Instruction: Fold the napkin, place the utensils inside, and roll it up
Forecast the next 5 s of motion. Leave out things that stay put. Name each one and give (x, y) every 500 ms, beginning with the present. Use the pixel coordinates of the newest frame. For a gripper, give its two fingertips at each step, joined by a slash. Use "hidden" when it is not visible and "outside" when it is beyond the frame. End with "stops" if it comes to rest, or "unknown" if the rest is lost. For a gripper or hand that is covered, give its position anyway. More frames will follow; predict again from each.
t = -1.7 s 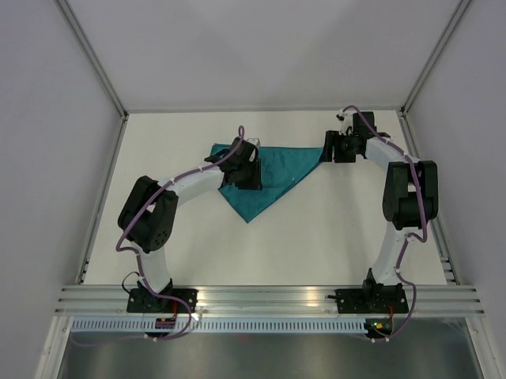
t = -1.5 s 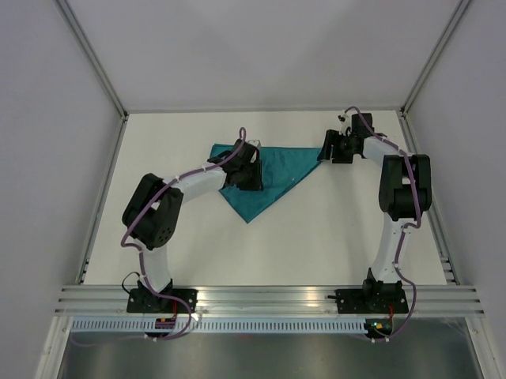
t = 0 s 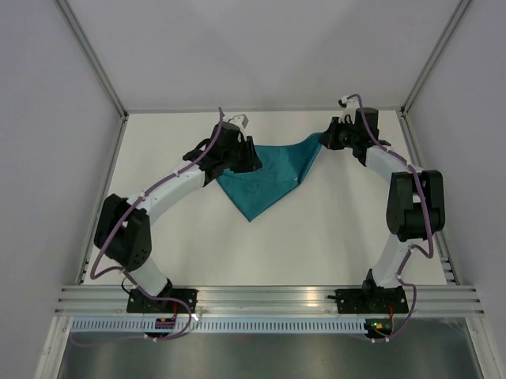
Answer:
teal cloth napkin: (261, 173) (254, 177) (248, 181) (248, 182) (248, 183) (248, 183) (248, 183) (249, 183) (253, 180) (256, 179) (259, 178)
robot's left gripper: (255, 166)/(261, 165) (230, 172)/(236, 170) (223, 177)/(228, 175) (219, 177)/(226, 175) (217, 171)/(225, 168) (212, 166)/(218, 163) (215, 194)/(216, 194) (218, 199)/(218, 199) (228, 186)/(228, 185) (231, 181)/(234, 180) (210, 154)/(217, 151)
robot's right gripper: (319, 139)/(319, 139) (270, 176)/(270, 176) (258, 197)/(258, 197) (250, 211)/(251, 208) (241, 212)/(244, 202) (261, 197)/(265, 188) (282, 179)/(288, 173) (284, 190)/(290, 184) (284, 196)/(290, 191) (288, 206)/(295, 201) (292, 194)/(302, 184)

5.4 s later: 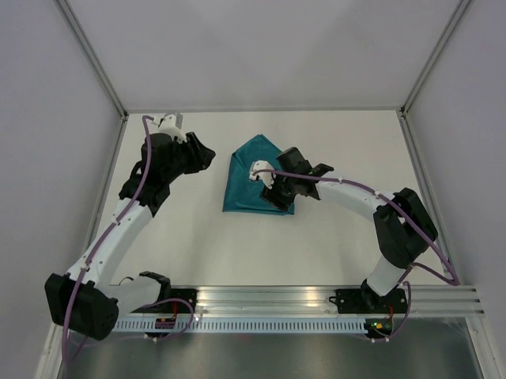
robot's left gripper: (204, 154)/(213, 152) (199, 163)/(210, 162) (207, 167)/(217, 167) (215, 168)/(225, 169) (224, 164)/(232, 167) (229, 153)/(239, 160) (263, 181)/(270, 191) (267, 198)/(271, 208) (270, 188)/(275, 199) (264, 184)/(271, 196) (265, 193)/(271, 203)
robot's right gripper: (273, 206)/(278, 191) (262, 219)/(265, 203) (264, 212)/(265, 202) (265, 209)/(266, 205) (268, 206)/(268, 205) (271, 206)/(271, 205) (273, 205)/(273, 205) (277, 209)/(277, 208) (280, 210)/(280, 206) (278, 202)/(280, 191) (272, 186)/(277, 174)

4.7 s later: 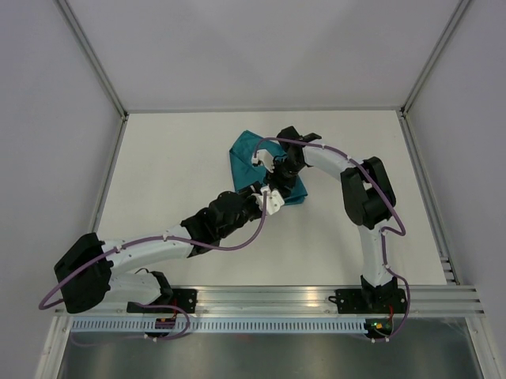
robot's left gripper: (264, 185)/(271, 196) (265, 197)/(271, 207) (260, 191)/(266, 201) (253, 185)/(261, 194) (257, 195)/(263, 203) (264, 202)/(271, 207) (258, 207)/(266, 208) (262, 213)/(265, 213) (263, 196)/(263, 196) (255, 177)/(255, 177) (250, 201)/(250, 201)
robot's right gripper: (277, 200)/(279, 188) (270, 182)/(275, 170) (279, 201)/(281, 186) (284, 206)/(285, 189) (283, 200)/(286, 183) (292, 180)/(300, 167) (299, 174)/(309, 162) (300, 173)/(309, 162) (302, 173)/(311, 162) (303, 179)/(312, 169) (304, 188)/(311, 179)

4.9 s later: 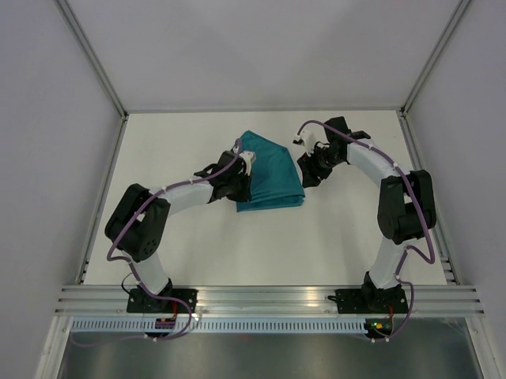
robot's left gripper: (251, 198)/(251, 198) (252, 199)/(252, 199) (253, 199)/(253, 199) (254, 198)/(254, 198) (254, 199)/(255, 199) (254, 198)/(256, 199) (255, 198)/(255, 198) (251, 190)/(257, 192) (227, 160)/(235, 160) (221, 154)/(229, 154) (220, 157)/(226, 157)
robot's right gripper: (304, 186)/(311, 177) (303, 206)/(307, 200) (294, 212)/(297, 204) (288, 209)/(292, 200) (287, 209)/(290, 201) (290, 211)/(293, 204) (292, 204)/(294, 200) (287, 203)/(291, 192) (280, 211)/(281, 193) (275, 207)/(275, 191) (272, 198)/(272, 191)

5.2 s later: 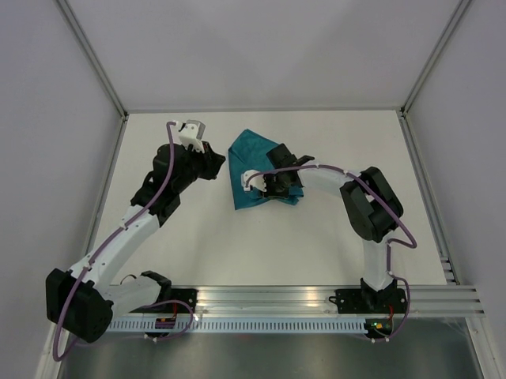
teal cloth napkin: (262, 171) (263, 171) (265, 171) (269, 175) (273, 178) (279, 187) (282, 190) (282, 189) (279, 183) stops
robot's left gripper: (222, 157)/(224, 157) (231, 153)/(231, 153) (259, 177)/(261, 180) (267, 198)/(269, 203) (270, 202)/(273, 209) (279, 202)/(281, 211) (281, 204)/(283, 213) (281, 204)/(283, 214) (284, 207)/(286, 217) (285, 210)/(287, 220) (289, 209)/(291, 220)
robot's right gripper: (272, 198)/(272, 193) (271, 198)/(271, 194) (272, 198)/(271, 195) (274, 199)/(274, 196) (279, 206)/(279, 204) (285, 214)/(285, 214) (287, 216)/(287, 216) (288, 218)/(288, 214) (286, 207)/(286, 201) (284, 192)/(285, 185) (291, 179)/(293, 172)

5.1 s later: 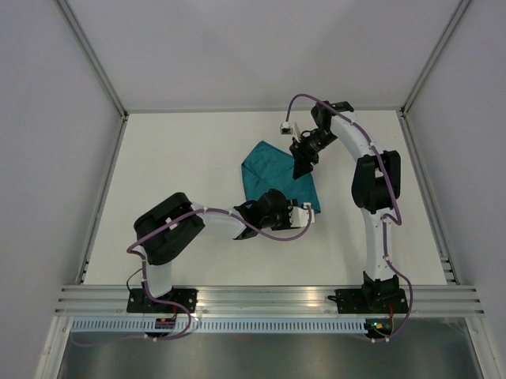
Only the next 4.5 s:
robot's left gripper: (290, 209)/(291, 219) (290, 203)/(292, 215) (289, 204)/(291, 217) (291, 210)/(292, 213) (291, 212)/(291, 212) (288, 208)/(288, 208) (286, 212)/(286, 212) stops
robot's right gripper: (294, 178)/(295, 171) (297, 175)/(299, 169) (298, 178)/(299, 172) (300, 180)/(302, 174) (302, 179)/(303, 173) (315, 185)/(316, 178) (307, 213)/(308, 199) (299, 213)/(301, 194) (296, 213)/(298, 194) (290, 224)/(290, 204)

